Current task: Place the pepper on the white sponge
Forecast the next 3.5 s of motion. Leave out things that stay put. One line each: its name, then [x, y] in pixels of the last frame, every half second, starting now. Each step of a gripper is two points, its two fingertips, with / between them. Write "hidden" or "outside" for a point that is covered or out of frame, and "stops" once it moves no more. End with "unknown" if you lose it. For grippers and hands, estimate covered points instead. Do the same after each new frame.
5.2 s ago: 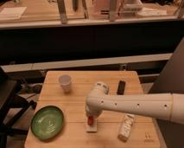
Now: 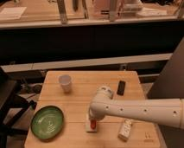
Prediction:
robot's right gripper: [95, 119]/[93, 119] [95, 119]/[93, 119] [95, 119]/[93, 119] [95, 119]/[93, 119] [95, 119]/[92, 119] [95, 119]/[92, 119] [98, 120]/[90, 120] [103, 120]/[84, 120]

